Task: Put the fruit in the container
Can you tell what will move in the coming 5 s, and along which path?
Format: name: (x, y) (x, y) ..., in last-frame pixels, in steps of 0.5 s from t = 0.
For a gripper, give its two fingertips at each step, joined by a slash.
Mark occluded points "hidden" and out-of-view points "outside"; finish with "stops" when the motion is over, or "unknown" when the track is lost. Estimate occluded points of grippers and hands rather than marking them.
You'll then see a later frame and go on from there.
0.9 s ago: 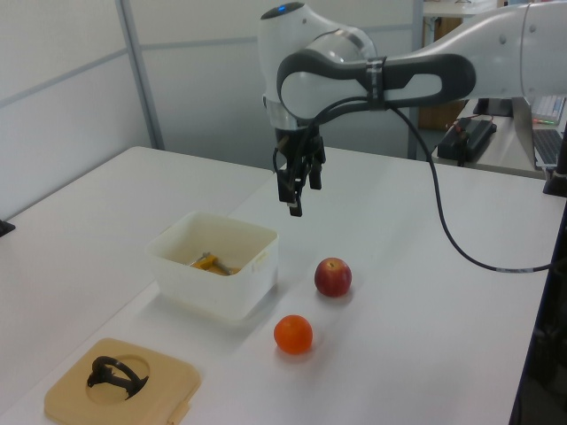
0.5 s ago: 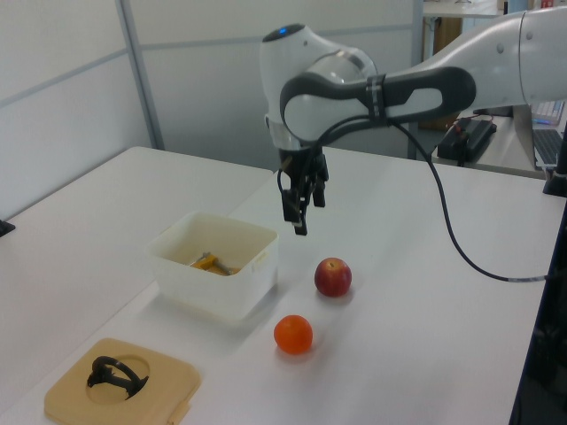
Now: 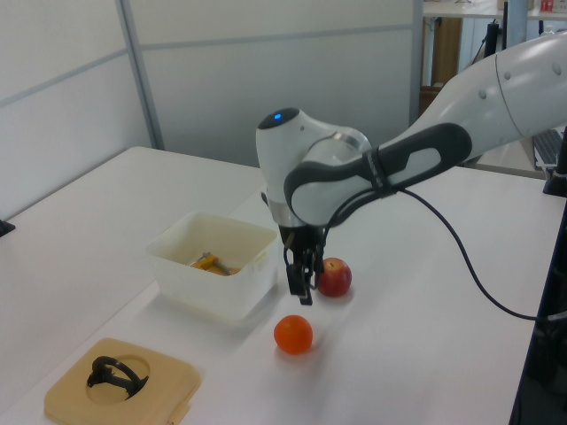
orange: (293, 335) (293, 335) (293, 335) (291, 333) (276, 309) (254, 257) (237, 238) hidden hidden hidden hidden
gripper: (318, 272)/(306, 303) (304, 303)/(295, 336) (303, 315)/(298, 350) (292, 322)/(288, 352) (283, 313)/(277, 343) (256, 244)/(241, 268) (238, 226)/(221, 247) (243, 220)/(223, 245) (291, 223)/(276, 250) (328, 240)/(316, 268) (342, 252)/(335, 281)

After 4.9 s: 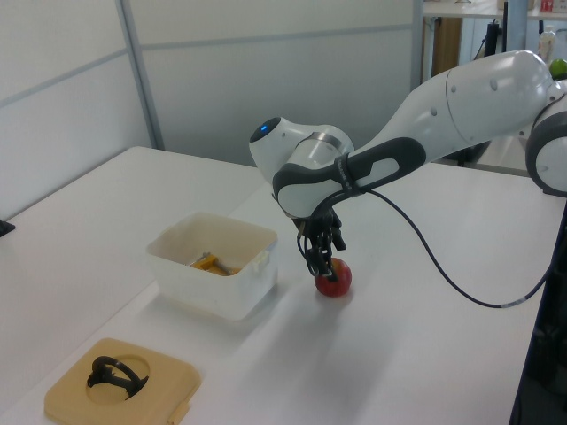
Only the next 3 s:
red apple: (333, 277) (333, 277) (332, 276) (315, 257) (275, 230) (244, 232) (250, 261)
gripper: (342, 250)/(334, 279) (340, 260)/(334, 289) (341, 262)/(336, 289) (325, 246)/(318, 271) (285, 210)/(269, 232) (258, 214)/(237, 237) (286, 202)/(265, 227)

